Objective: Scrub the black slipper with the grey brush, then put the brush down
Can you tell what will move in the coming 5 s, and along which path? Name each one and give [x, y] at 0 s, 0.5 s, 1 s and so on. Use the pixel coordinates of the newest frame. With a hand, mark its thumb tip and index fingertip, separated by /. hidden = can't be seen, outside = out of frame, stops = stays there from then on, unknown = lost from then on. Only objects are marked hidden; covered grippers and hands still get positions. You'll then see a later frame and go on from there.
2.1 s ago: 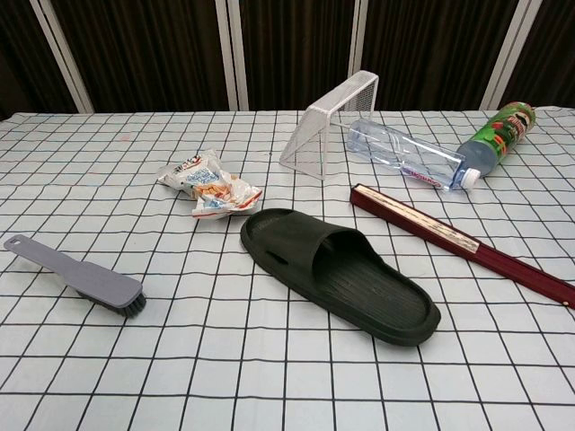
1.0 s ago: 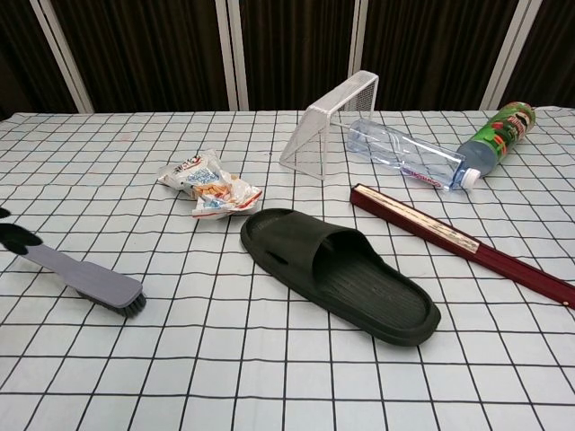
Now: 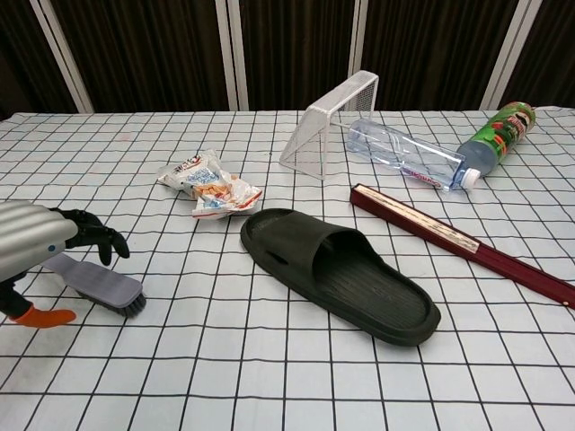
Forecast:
grey brush: [83, 278] [84, 280] [85, 283] [84, 286] [79, 283] [75, 265] [121, 198] [173, 154] [211, 165] [233, 173] [247, 182]
left robot hand: [75, 316]/[127, 257] [80, 316]/[122, 270] [85, 315]/[116, 281] [89, 312]/[114, 286] [90, 308]/[113, 280] [93, 284]/[114, 255] [140, 214]/[156, 186] [196, 164]/[210, 141] [233, 172]/[245, 151] [257, 179]/[268, 159] [271, 190]/[282, 170]
right robot hand: outside outside outside outside outside outside outside [436, 360]/[356, 255] [393, 389]/[316, 295] [409, 405]/[331, 321] [423, 405]/[348, 325]

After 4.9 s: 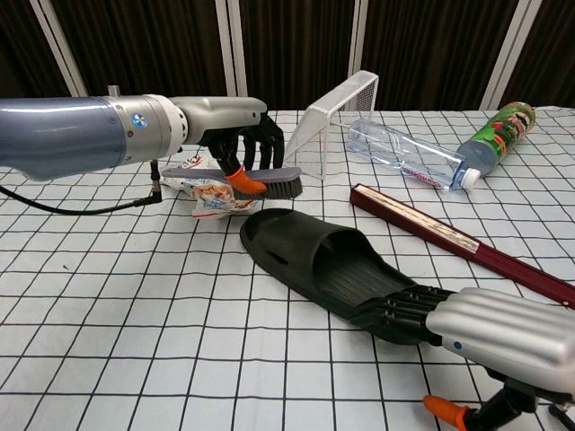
grey brush: [243, 181] [262, 186] [272, 197] [286, 208] [280, 209] [250, 214] [277, 211] [303, 208] [293, 209] [243, 210] [229, 190]
left robot hand: [267, 189]/[278, 169] [287, 195]/[298, 175] [297, 207]/[308, 187] [310, 222]/[322, 201] [304, 223]/[317, 203] [271, 226]/[286, 204] [302, 225]/[316, 203] [327, 223]/[340, 200] [318, 225]/[331, 203] [267, 225]/[283, 199] [252, 207]/[269, 177]
right robot hand: [424, 400]/[349, 321] [420, 423]/[344, 343] [414, 429]/[338, 351] [411, 429]/[333, 356] [414, 429]/[338, 356] [415, 428]/[339, 349] [417, 429]/[340, 356] [417, 429]/[340, 356] [415, 429]/[340, 353] [414, 429]/[338, 350] [430, 400]/[345, 313]

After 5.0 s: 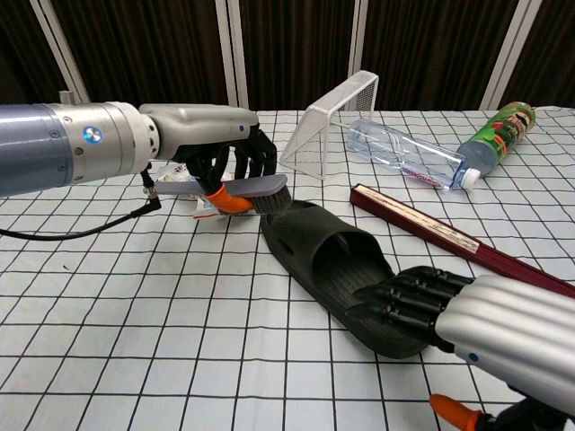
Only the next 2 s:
grey brush: [229, 190] [151, 212] [79, 262] [72, 276] [74, 277]
left robot hand: [252, 207]/[269, 177] [174, 224]/[195, 192] [106, 274]/[134, 242] [98, 300]/[153, 218] outside
right robot hand: [430, 400]/[345, 313] [513, 342]/[428, 249] outside outside outside

